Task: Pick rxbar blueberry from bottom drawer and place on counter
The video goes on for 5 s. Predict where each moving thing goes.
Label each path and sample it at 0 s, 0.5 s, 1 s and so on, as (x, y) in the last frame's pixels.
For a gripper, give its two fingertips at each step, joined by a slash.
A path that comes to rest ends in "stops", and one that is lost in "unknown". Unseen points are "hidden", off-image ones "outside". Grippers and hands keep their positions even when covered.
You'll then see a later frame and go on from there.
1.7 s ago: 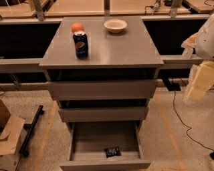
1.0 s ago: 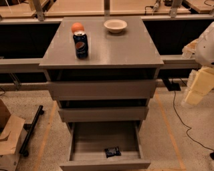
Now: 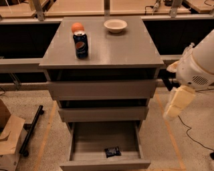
robot gripper: (168, 118)/(168, 69) (141, 126)/(143, 83) (131, 129)/(134, 88) (129, 131)/(133, 92) (123, 136)/(129, 99) (120, 138)/(127, 103) (119, 140)/(127, 106) (118, 143)/(127, 112) (118, 147)/(129, 121) (118, 147)/(128, 121) (116, 146)/(125, 121)

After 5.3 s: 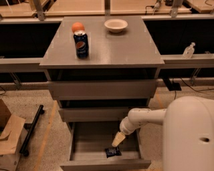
robot gripper: (114, 146)/(122, 121) (114, 146)/(122, 122) (113, 148)/(121, 124) (114, 152)/(122, 128) (113, 154)/(120, 132) (112, 155)/(120, 134) (112, 156)/(120, 135) (111, 155)/(119, 135) (111, 155)/(118, 135) stops

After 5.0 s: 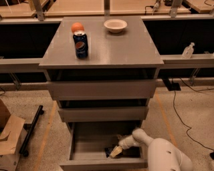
robot gripper: (111, 157)/(117, 135) (110, 156)/(117, 136) (110, 152)/(117, 136) (111, 149)/(115, 139) (111, 148)/(113, 145) (110, 148)/(111, 145) (107, 153)/(112, 139) (108, 159)/(112, 137) (109, 160)/(111, 138) (110, 160)/(110, 138) (108, 157)/(110, 137)

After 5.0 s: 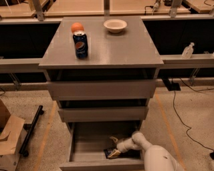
dark blue rxbar packet: (112, 153) (113, 150) (114, 148) stops
robot gripper: (108, 157)/(110, 137) (107, 154)/(109, 139) (107, 151)/(108, 140) (108, 150)/(108, 141) (108, 150)/(108, 141) (108, 150)/(108, 141) (108, 150)/(108, 141) (108, 150)/(108, 141) (108, 150)/(108, 141) (108, 154)/(108, 141) (107, 157)/(107, 143)

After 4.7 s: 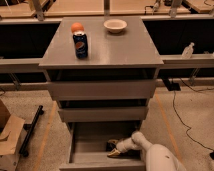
robot gripper: (108, 156)/(108, 142) (107, 158)/(106, 143) (106, 160)/(105, 145) (105, 160)/(104, 148) (104, 157)/(102, 151) (108, 157)/(104, 143) (113, 156)/(106, 135) (116, 156)/(109, 130) (115, 156)/(112, 129) (115, 156)/(115, 129) (115, 156)/(115, 132)

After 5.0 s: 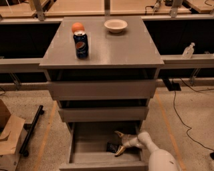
dark blue rxbar packet: (114, 148) (114, 145) (113, 142) (114, 142) (114, 141) (114, 141) (114, 141) (114, 141) (115, 143) (120, 138) (124, 133)
grey drawer: (105, 148) (105, 146) (105, 144) stops
robot gripper: (115, 156)/(115, 132) (114, 151)/(114, 135) (113, 147)/(113, 138) (113, 146)/(114, 137) (113, 145)/(114, 137) (113, 145)/(114, 137) (113, 145)/(114, 137) (114, 146)/(115, 138) (114, 147)/(115, 141) (119, 142)/(119, 137) (124, 137)/(124, 133)

